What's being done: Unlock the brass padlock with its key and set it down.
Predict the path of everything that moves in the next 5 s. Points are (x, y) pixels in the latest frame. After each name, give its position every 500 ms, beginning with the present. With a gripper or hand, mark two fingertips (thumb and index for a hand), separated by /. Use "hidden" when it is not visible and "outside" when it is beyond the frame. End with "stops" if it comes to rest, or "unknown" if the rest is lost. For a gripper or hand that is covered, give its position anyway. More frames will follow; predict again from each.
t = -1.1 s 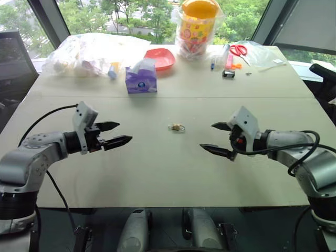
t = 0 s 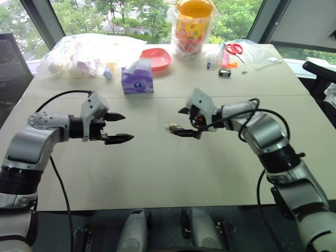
brass padlock: (175, 127) (174, 127) (174, 128) (174, 128) (175, 108) (175, 93) (176, 95) (176, 97) (177, 103) (175, 100) (173, 102)
small key with ring: (167, 127) (166, 127) (166, 127) (166, 128) (168, 108) (169, 92) (169, 94) (170, 96) (170, 102) (166, 99) hidden
left gripper: (125, 118)/(134, 137) (128, 124)/(138, 143) (128, 123)/(139, 142) (132, 118)/(143, 136) (147, 103)/(154, 113) (160, 91)/(163, 95) (165, 93)/(167, 96) (169, 95)/(170, 97) (170, 101)/(171, 105) (166, 99)/(170, 108) (167, 99)/(170, 106)
right gripper: (178, 112)/(171, 132) (174, 120)/(169, 135) (170, 123)/(168, 132) (172, 125)/(170, 131) (173, 104)/(171, 112) (174, 88)/(173, 96) (174, 90)/(172, 98) (173, 92)/(171, 100) (175, 98)/(172, 106) (172, 94)/(170, 103) (176, 93)/(173, 102)
human hand: outside outside outside outside outside outside outside (317, 74)/(308, 61) (311, 77)/(301, 69) (300, 75)/(297, 72) (301, 72)/(298, 68)

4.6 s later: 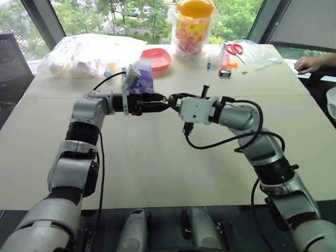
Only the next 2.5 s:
brass padlock: (174, 100) (173, 102) (172, 104) (171, 104) (172, 108) (173, 111)
left gripper: (165, 97)/(170, 106) (167, 99)/(170, 106) (169, 101)/(171, 106) (170, 102)/(171, 106) (172, 105)/(173, 109) (173, 108)/(174, 112)
right gripper: (171, 95)/(169, 104) (177, 93)/(174, 102) (184, 91)/(179, 100) (183, 95)/(180, 100) (180, 104)/(179, 106) (178, 111)/(177, 113)
human hand: (299, 74)/(296, 69) (301, 72)/(298, 68) (303, 70)/(300, 67) (308, 70)/(304, 68) (308, 79)/(304, 76) (307, 89)/(301, 85)

